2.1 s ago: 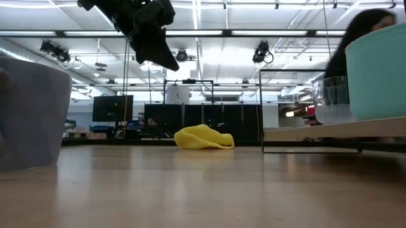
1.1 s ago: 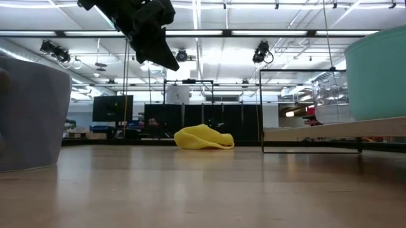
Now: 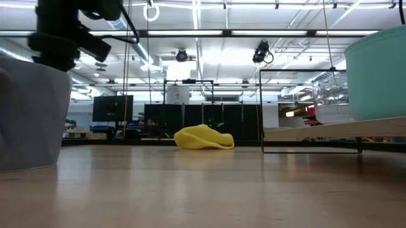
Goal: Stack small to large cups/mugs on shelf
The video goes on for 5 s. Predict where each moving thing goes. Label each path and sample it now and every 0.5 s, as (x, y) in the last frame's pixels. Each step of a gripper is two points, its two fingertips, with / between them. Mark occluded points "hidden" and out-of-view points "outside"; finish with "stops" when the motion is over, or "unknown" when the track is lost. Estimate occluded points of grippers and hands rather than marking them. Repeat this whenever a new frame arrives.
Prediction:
gray faceted mug: (22, 113) (22, 113) (22, 113) (22, 112) (49, 96) (106, 85) (172, 87) (241, 91) (241, 95) (240, 99) (242, 103)
robot's left gripper: (54, 101)/(54, 101) (45, 71)/(46, 67) (22, 76)/(24, 69) (22, 100)/(25, 97) (34, 98)/(35, 97) (105, 68)/(105, 66) (155, 83)/(156, 82) (210, 84)/(212, 83) (217, 82)/(219, 81) (211, 91)/(214, 89) (214, 93)/(218, 89)
robot's right gripper: outside outside outside/(370, 3) outside/(369, 3) outside/(370, 3) outside outside/(343, 0) outside outside stops

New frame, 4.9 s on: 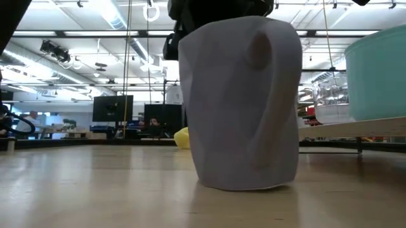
gray faceted mug: (242, 102) (245, 106) (241, 107) (241, 107) (241, 107) (241, 107) (251, 107) (259, 106) (261, 106) (251, 107) (249, 110)
robot's left gripper: (214, 92)/(217, 89) (210, 90)/(216, 84) (175, 47)/(179, 43) (145, 58)/(148, 60) (128, 116)/(130, 119) (113, 120)/(112, 119) (173, 106)/(175, 101) (184, 100)/(186, 94) (189, 94)/(192, 87) (191, 83)/(193, 74) (161, 100)/(161, 95)
robot's right gripper: outside outside outside outside outside outside outside/(308, 10) (331, 39)/(321, 47) (316, 54)/(309, 60) (288, 75)/(283, 78) (294, 41)/(288, 47)

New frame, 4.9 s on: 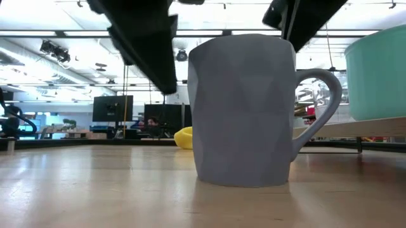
gray faceted mug: (249, 110) (249, 110) (249, 110) (249, 110) (249, 110) (249, 110) (249, 110) (257, 107) (267, 110) (280, 97) (278, 1)
robot's left gripper: (171, 94)/(172, 87) (129, 117)/(128, 118) (129, 104)/(130, 106) (127, 35)/(129, 35) (85, 85)/(88, 86) (97, 102)/(100, 103) (99, 102)/(102, 102) (100, 102)/(104, 102) stops
robot's right gripper: (292, 56)/(287, 60) outside outside outside outside (294, 3)/(272, 27) (289, 25)/(269, 44) (303, 75)/(281, 87) (300, 71)/(283, 81) (292, 68)/(289, 70) outside

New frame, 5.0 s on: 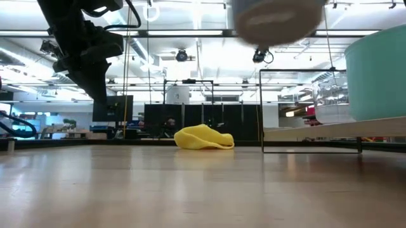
robot's left gripper: (102, 103)/(105, 103) (103, 103)/(106, 103) (108, 102)/(111, 101) (110, 101)/(113, 100) (112, 100)/(114, 100) (112, 100)/(114, 100) (113, 100)/(115, 100) (142, 79)/(144, 77) (162, 78)/(164, 75) (231, 44)/(233, 37) (310, 50)/(315, 42)

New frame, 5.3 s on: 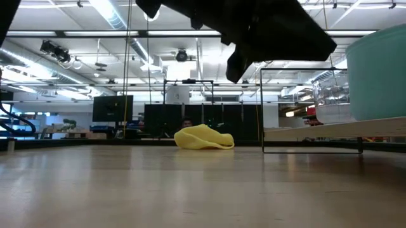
large teal cup: (390, 73) (390, 73) (390, 73) (388, 74) (385, 76) (383, 78) (379, 78) (377, 79) (377, 79) (374, 80) (373, 81)
clear glass cup: (338, 99) (338, 99) (338, 99) (336, 100) (332, 101) (330, 102) (327, 103) (324, 103) (324, 103) (322, 104) (320, 104)
wooden shelf with black wire frame: (343, 120) (343, 120) (343, 120) (342, 120) (340, 121) (338, 121) (336, 121) (334, 121) stops
robot's left gripper: (327, 56)/(333, 49) (341, 33)/(347, 24) (351, 44)/(359, 34) (402, 27)/outside outside outside outside outside outside outside outside

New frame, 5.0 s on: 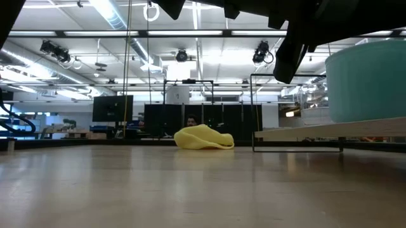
robot's left gripper: outside outside outside outside outside outside (380, 51)/(389, 42) (243, 14)/(247, 10) outside outside outside

